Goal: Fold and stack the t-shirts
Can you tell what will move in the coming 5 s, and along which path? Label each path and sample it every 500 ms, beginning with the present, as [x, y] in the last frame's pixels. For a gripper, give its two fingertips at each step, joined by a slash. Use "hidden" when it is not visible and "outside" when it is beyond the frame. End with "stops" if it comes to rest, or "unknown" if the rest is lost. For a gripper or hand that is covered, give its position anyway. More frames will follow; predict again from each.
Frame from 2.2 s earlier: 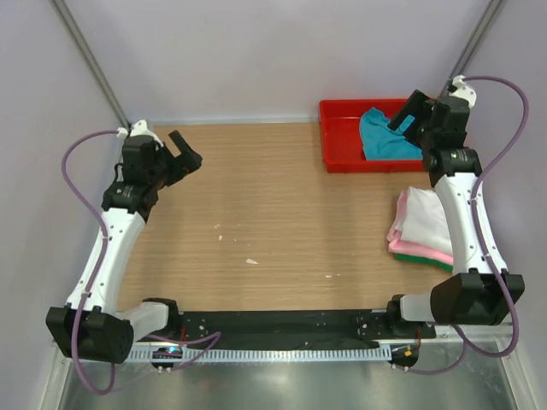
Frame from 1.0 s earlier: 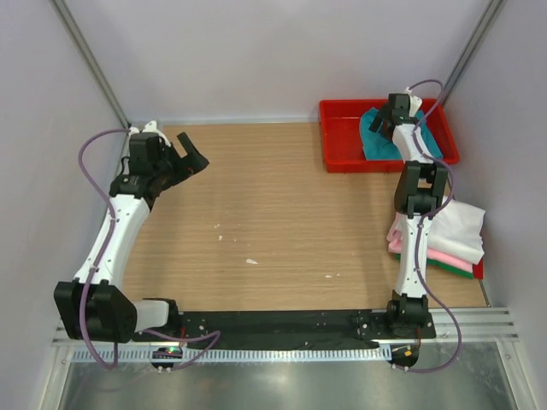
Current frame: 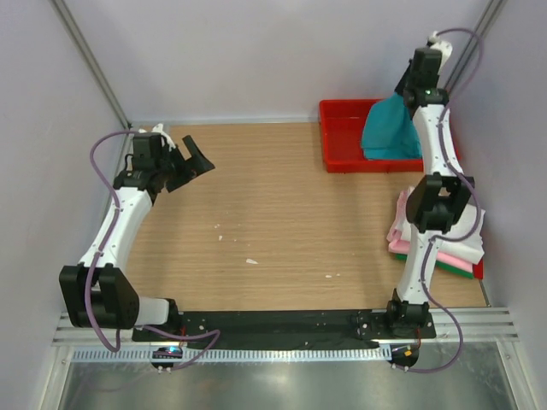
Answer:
teal t-shirt: [396, 130] [346, 151] [291, 200] [280, 222] [266, 244] stops
robot's left gripper: [190, 179]/[213, 166] [193, 174]/[216, 163] [177, 166]/[203, 156] [168, 205]/[193, 189] [162, 214]/[187, 195] [180, 249]/[195, 225] [192, 260]/[201, 239] [197, 263]/[207, 246] [204, 262]/[211, 253] [211, 262]/[212, 260] [201, 256]/[201, 256]
robot's right gripper: [404, 85]/[404, 85] [361, 41]/[361, 41] [255, 200]/[255, 200] [235, 264]/[235, 264] [210, 271]/[230, 257] [267, 203]/[295, 197] [266, 195]/[293, 191] [264, 187]/[292, 184] [265, 183]/[292, 179] [270, 170]/[295, 168] [266, 177]/[284, 174]

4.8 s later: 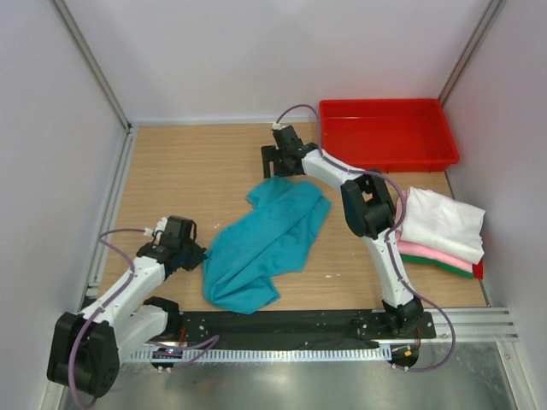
teal t-shirt: [262, 245] [262, 246] [260, 221] [269, 123] [263, 161] [256, 202] [215, 92] [240, 164] [256, 232] stops
robot's left gripper: [204, 257]/[204, 256] [198, 258]/[198, 258] [178, 193]/[178, 193] [117, 120]/[117, 120] [79, 146]/[79, 145] [149, 117]/[150, 117] [106, 72]/[106, 72] [149, 177]/[149, 177] [134, 181]/[168, 169] [150, 214]/[175, 195] [160, 229]/[182, 209]
robot's right gripper: [266, 176]/[288, 173] [275, 180]/[276, 180] [288, 139]/[288, 139] [374, 51]/[374, 51] [393, 88]/[393, 88] [302, 96]/[302, 96] [315, 41]/[315, 40] [316, 189]/[316, 189] [319, 217]/[347, 213] [297, 198]/[324, 202] [282, 208]/[308, 210]

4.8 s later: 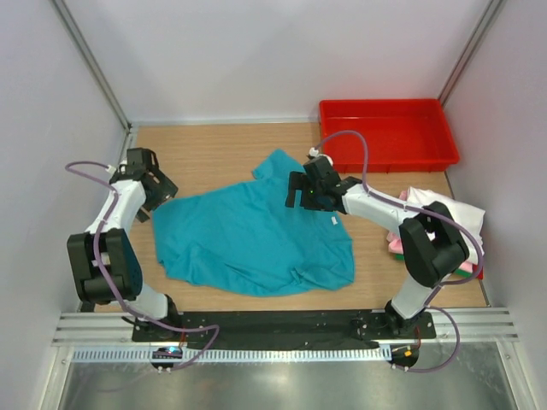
robot's left gripper: [151, 216]/[172, 196] [180, 239]/[203, 223] [184, 252]/[202, 242] [192, 246]/[195, 244] [192, 248]/[192, 248] [188, 274]/[189, 273] [167, 261]/[194, 239] [155, 225]/[173, 205] [168, 227]/[181, 212] [170, 207]/[182, 195] [163, 208]/[178, 196]
robot's right gripper: [287, 204]/[313, 206] [281, 213]/[307, 216] [278, 217]/[305, 219] [275, 219]/[301, 220] [273, 219]/[299, 221] [267, 218]/[293, 220] [265, 215]/[291, 218] [262, 201]/[289, 202] [264, 204]/[289, 205] [269, 211]/[295, 215] [262, 202]/[289, 204]

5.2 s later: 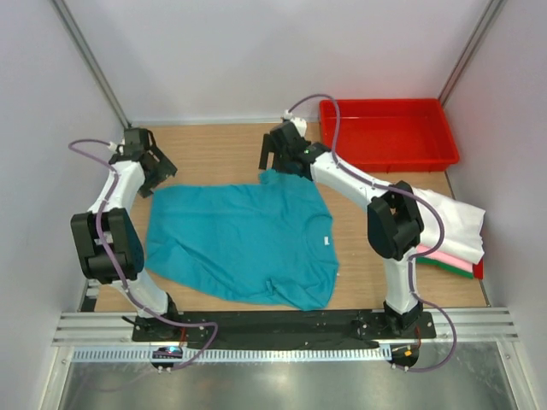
teal t-shirt: [246, 238] [246, 238] [246, 238] [246, 238] [246, 238] [246, 238] [245, 234] [243, 228] [240, 213] [241, 166] [229, 143]
robot's left gripper: [153, 191]/[171, 175] [151, 174]/[167, 162] [155, 188]/[170, 178] [151, 194]/[165, 183] [152, 193]/[163, 184] [152, 195]/[164, 187] [156, 193]/[165, 185] [159, 174]/[159, 174] [155, 158]/[155, 158] [140, 126]/[140, 126] [114, 105]/[114, 105]
robot's right gripper: [263, 165]/[291, 168] [276, 156]/[301, 158] [277, 157]/[299, 158] [280, 158]/[295, 160] [289, 160]/[289, 160] [290, 160]/[290, 160] [290, 159]/[290, 160] [290, 149]/[290, 149] [286, 128]/[287, 128] [289, 83]/[289, 83] [299, 60]/[299, 60]

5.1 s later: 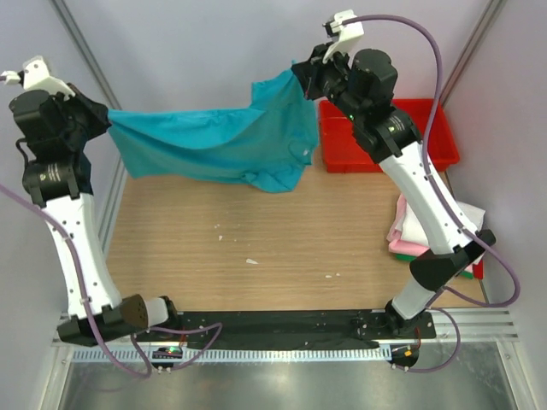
teal t-shirt: [226, 138] [216, 173] [225, 204] [226, 216] [231, 222] [236, 213] [238, 210] stops
robot's left gripper: [103, 105]/[104, 105] [71, 136]/[72, 136] [54, 157]/[54, 157] [100, 161]/[100, 161] [133, 166]/[133, 166] [146, 161]/[146, 161] [150, 159]/[151, 159] [136, 172]/[160, 160] [143, 242]/[161, 224] [149, 265]/[161, 248] [150, 254]/[153, 249]
robot's right gripper: [294, 66]/[294, 65] [319, 82]/[319, 82] [339, 90]/[339, 90] [310, 107]/[310, 107] [294, 131]/[294, 131] [289, 119]/[290, 119] [289, 117]/[289, 117] [290, 118]/[290, 117] stops

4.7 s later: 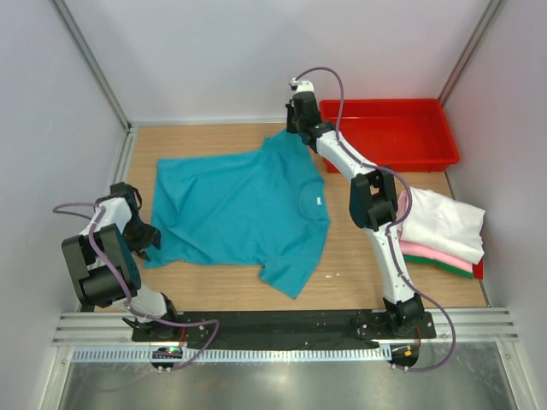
robot's left gripper: [149, 260]/[157, 249] [151, 252]/[151, 251] [144, 260]/[155, 245] [147, 266]/[157, 253] [151, 266]/[151, 266] [136, 260]/[136, 260] [131, 275]/[139, 253] [140, 175]/[155, 159] [149, 161]/[162, 149] [157, 165]/[162, 162] [156, 156]/[156, 156]

